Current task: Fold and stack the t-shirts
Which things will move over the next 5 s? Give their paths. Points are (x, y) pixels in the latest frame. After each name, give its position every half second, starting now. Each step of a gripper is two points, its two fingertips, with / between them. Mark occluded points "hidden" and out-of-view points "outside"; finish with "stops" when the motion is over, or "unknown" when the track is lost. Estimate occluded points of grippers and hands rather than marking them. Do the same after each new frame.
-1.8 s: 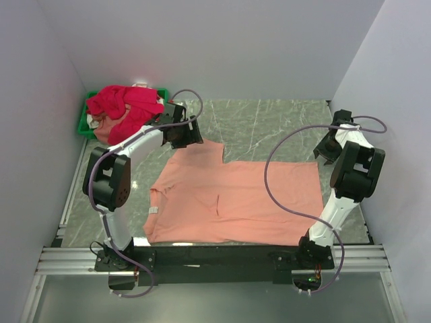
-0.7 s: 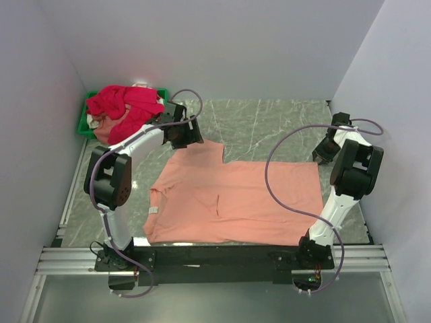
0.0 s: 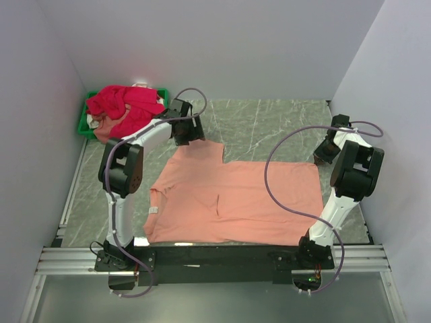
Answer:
salmon pink t-shirt: (230, 198) (230, 198) (230, 198) (230, 198) (230, 198) (230, 197) (231, 188) (233, 167) (233, 169) (235, 174) (235, 179)
robot's left gripper: (189, 143)/(204, 139) (184, 133)/(198, 129) (184, 132)/(196, 129) (185, 132)/(194, 130) (188, 133)/(191, 132) (189, 132)/(189, 132) (190, 126)/(190, 126) (189, 97)/(189, 97) (186, 116)/(186, 116) (179, 145)/(179, 145) (168, 159)/(168, 159)
robot's right gripper: (315, 164)/(315, 164) (315, 164)/(315, 164) (314, 164)/(314, 164) (314, 164)/(314, 164) (314, 164)/(314, 164) (312, 165)/(312, 165) (313, 151)/(313, 151) (312, 132)/(312, 132) (311, 145)/(311, 145) (314, 157)/(314, 157) (318, 163)/(318, 163)

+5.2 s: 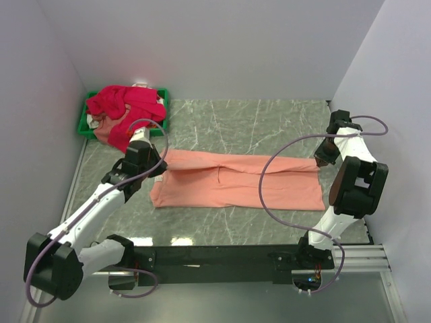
robot's left gripper: (165, 163)/(165, 163) (163, 174)/(163, 174) (158, 182)/(162, 180) (157, 167)/(171, 160) (173, 149)/(184, 145) (196, 161)/(206, 160) (196, 169)/(205, 168) (197, 171)/(202, 170) (200, 172)/(200, 172) (205, 182)/(206, 182) (204, 188)/(215, 188)
robot's right gripper: (319, 166)/(319, 166) (321, 176)/(321, 176) (323, 180)/(325, 181) (318, 167)/(329, 174) (289, 163)/(299, 168) (285, 165)/(294, 170) (284, 169)/(292, 174) stops

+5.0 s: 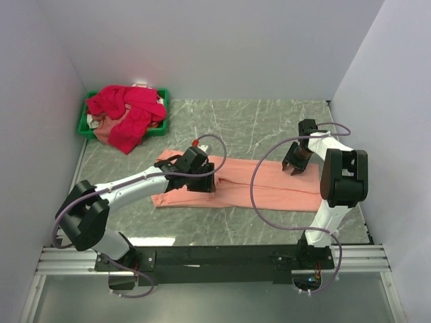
salmon pink t-shirt: (236, 182) (236, 182) (236, 182) (238, 180) (239, 179) (241, 176) (245, 172) stops
robot's left gripper: (204, 188)/(215, 189) (184, 178)/(197, 175) (179, 180)/(192, 178) (184, 164)/(198, 162) (181, 175)/(195, 172) (190, 159)/(204, 158) (199, 141)/(212, 140) (196, 145)/(210, 143) (194, 152)/(207, 148) (202, 134)/(215, 132) (205, 131)/(217, 129)
robot's right gripper: (283, 170)/(291, 174) (283, 170)/(291, 174) (289, 171)/(297, 176) (292, 169)/(300, 174) (271, 163)/(280, 166) (274, 173)/(283, 177) (276, 179)/(285, 183) (270, 175)/(279, 178) (265, 187)/(274, 190) (251, 192)/(260, 194) (244, 186)/(253, 188)

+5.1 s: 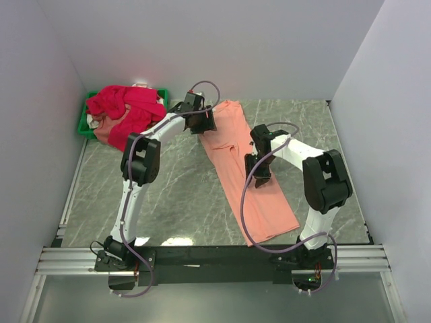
salmon pink t-shirt: (247, 172) (245, 172) (241, 171) (236, 169) stops
robot's left gripper: (204, 132)/(217, 129) (206, 137)/(217, 133) (208, 132)/(219, 127) (210, 126)/(220, 122) (209, 122)/(220, 118) (196, 109)/(210, 107) (200, 183)/(216, 183) (206, 205)/(222, 205) (204, 220)/(221, 221) (203, 222)/(220, 222) (203, 225)/(219, 225)
robot's right gripper: (246, 186)/(256, 187) (250, 194)/(259, 195) (242, 195)/(251, 196) (234, 192)/(243, 194) (234, 187)/(244, 188) (253, 201)/(264, 202) (261, 215)/(273, 216) (263, 227)/(275, 228) (263, 225)/(273, 227) (263, 228)/(272, 229) (266, 231)/(269, 231)

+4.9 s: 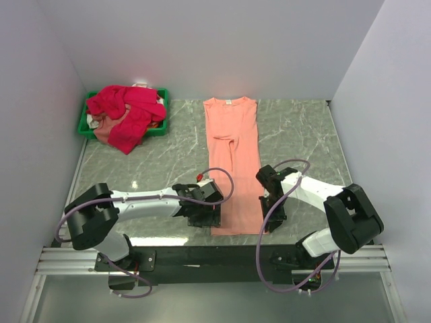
salmon pink t-shirt: (235, 168) (235, 168) (235, 168) (235, 167) (234, 163) (233, 155) (232, 149) (232, 144) (232, 141) stops
robot's left gripper: (202, 225)/(219, 225) (207, 227)/(218, 227) (214, 231)/(214, 231) (215, 232)/(215, 232) (213, 220)/(213, 220) (210, 202)/(210, 202) (210, 182)/(210, 182) (210, 161)/(210, 161) (209, 152)/(209, 152) (209, 147)/(209, 147) (202, 147)/(212, 143)
robot's right gripper: (265, 231)/(270, 231) (267, 231)/(268, 232) (268, 231)/(268, 231) (270, 231)/(270, 231) (264, 215)/(264, 215) (259, 200)/(259, 200) (254, 181)/(254, 181) (255, 161)/(255, 161) (256, 151)/(256, 151) (257, 148)/(257, 148) (254, 141)/(261, 143)

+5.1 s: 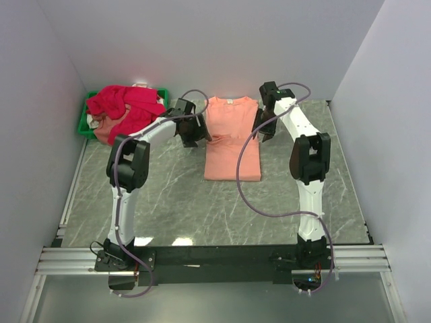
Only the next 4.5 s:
robot's left gripper: (198, 146)/(211, 140) (198, 154)/(211, 149) (199, 172)/(214, 167) (199, 176)/(213, 171) (197, 177)/(211, 172) (196, 176)/(211, 171) (196, 176)/(207, 173) (199, 178)/(207, 176) (204, 178)/(208, 177) (207, 179)/(207, 179)
robot's right gripper: (254, 139)/(263, 142) (257, 152)/(267, 155) (259, 171)/(268, 174) (257, 176)/(266, 179) (256, 178)/(264, 181) (256, 181)/(259, 182) stops

